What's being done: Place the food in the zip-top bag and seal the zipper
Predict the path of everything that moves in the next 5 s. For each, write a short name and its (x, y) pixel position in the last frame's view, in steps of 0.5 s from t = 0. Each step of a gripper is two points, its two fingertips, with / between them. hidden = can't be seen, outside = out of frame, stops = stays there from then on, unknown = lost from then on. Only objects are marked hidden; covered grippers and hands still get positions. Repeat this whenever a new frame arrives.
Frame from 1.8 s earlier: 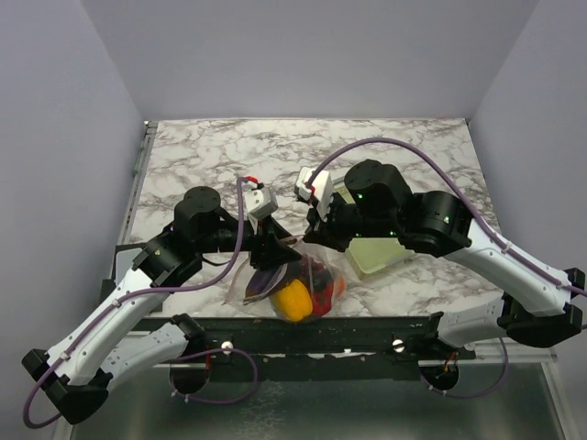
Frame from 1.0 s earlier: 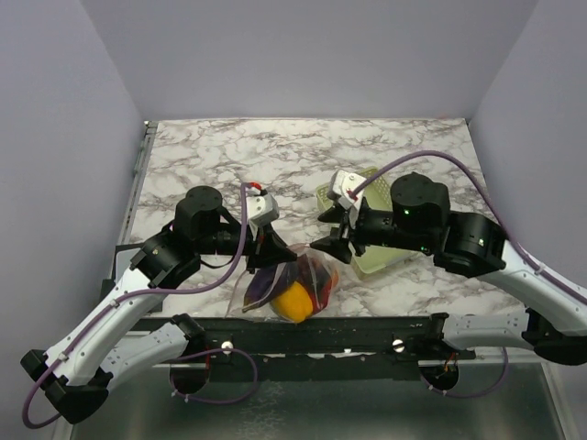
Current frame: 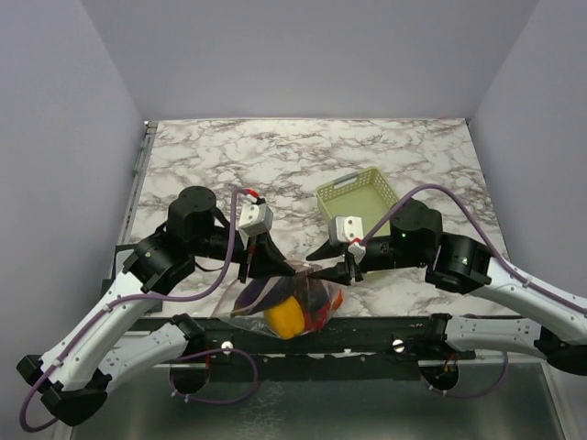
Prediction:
clear zip-top bag of toy food: (286, 302) (285, 305) (295, 298) (295, 300) (296, 297) (298, 295) (309, 292) (319, 289) (334, 280) (351, 268) (361, 261)
robot's left gripper: (296, 272)/(296, 272) (295, 271)/(295, 275) (296, 247)/(295, 274) (300, 239)/(300, 260) (302, 244)/(302, 261) (303, 246)/(303, 257) (305, 251)/(305, 251) (304, 253)/(304, 253) (302, 255)/(302, 255) (300, 255)/(300, 255) (293, 259)/(293, 259)
robot's right gripper: (307, 275)/(306, 260) (303, 270)/(303, 270) (302, 269)/(302, 269) (301, 267)/(301, 267) (300, 263)/(300, 263) (299, 263)/(299, 263) (304, 260)/(304, 260) (319, 254)/(319, 254) (343, 240)/(343, 240) (365, 225)/(365, 225) (396, 209)/(396, 209)

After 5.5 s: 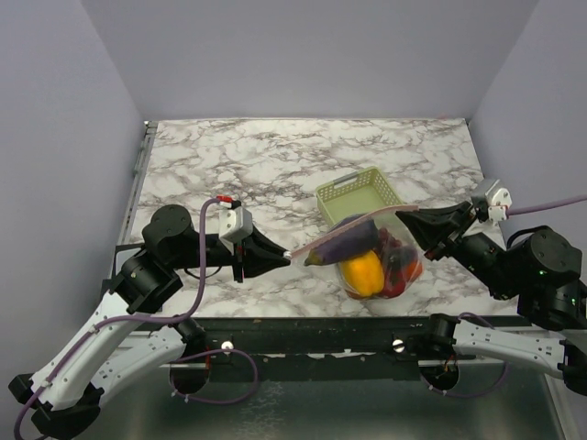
clear zip-top bag of toy food: (370, 254) (352, 253) (340, 260) (334, 276) (322, 281) (322, 281) (316, 271) (301, 240) (285, 224) (263, 191) (267, 183)
robot's left gripper: (290, 255)/(291, 261) (287, 227)/(295, 252) (289, 201)/(303, 235) (298, 206)/(306, 249) (303, 229)/(306, 268) (305, 248)/(305, 250) (304, 244)/(304, 244) (294, 216)/(294, 216) (282, 185)/(282, 185) (257, 159)/(257, 159) (262, 166)/(262, 166)
robot's right gripper: (399, 206)/(399, 206) (378, 206)/(378, 206) (347, 223)/(347, 223) (329, 242)/(329, 242) (321, 244)/(321, 244) (320, 244)/(320, 244) (322, 239)/(324, 234) (341, 226)/(354, 209) (348, 227)/(362, 210) (351, 230)/(365, 213) (356, 233)/(370, 217)

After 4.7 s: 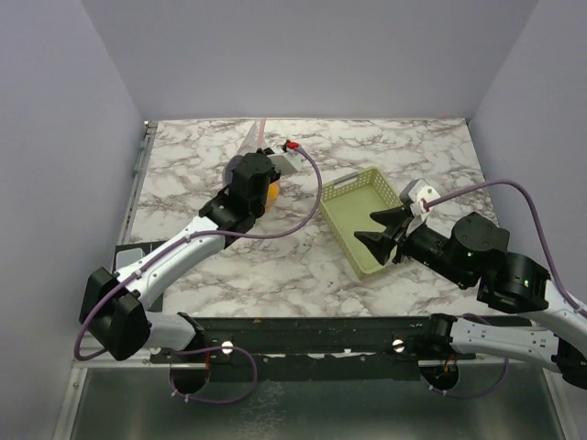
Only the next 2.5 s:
clear zip-top bag of toy food: (252, 171) (277, 191) (274, 203) (273, 214) (276, 222) (279, 230)
robot's left gripper: (250, 155)/(250, 155) (283, 180)/(283, 180) (301, 224)/(304, 227) (295, 236)/(312, 250) (287, 225)/(315, 245) (272, 196)/(304, 211)

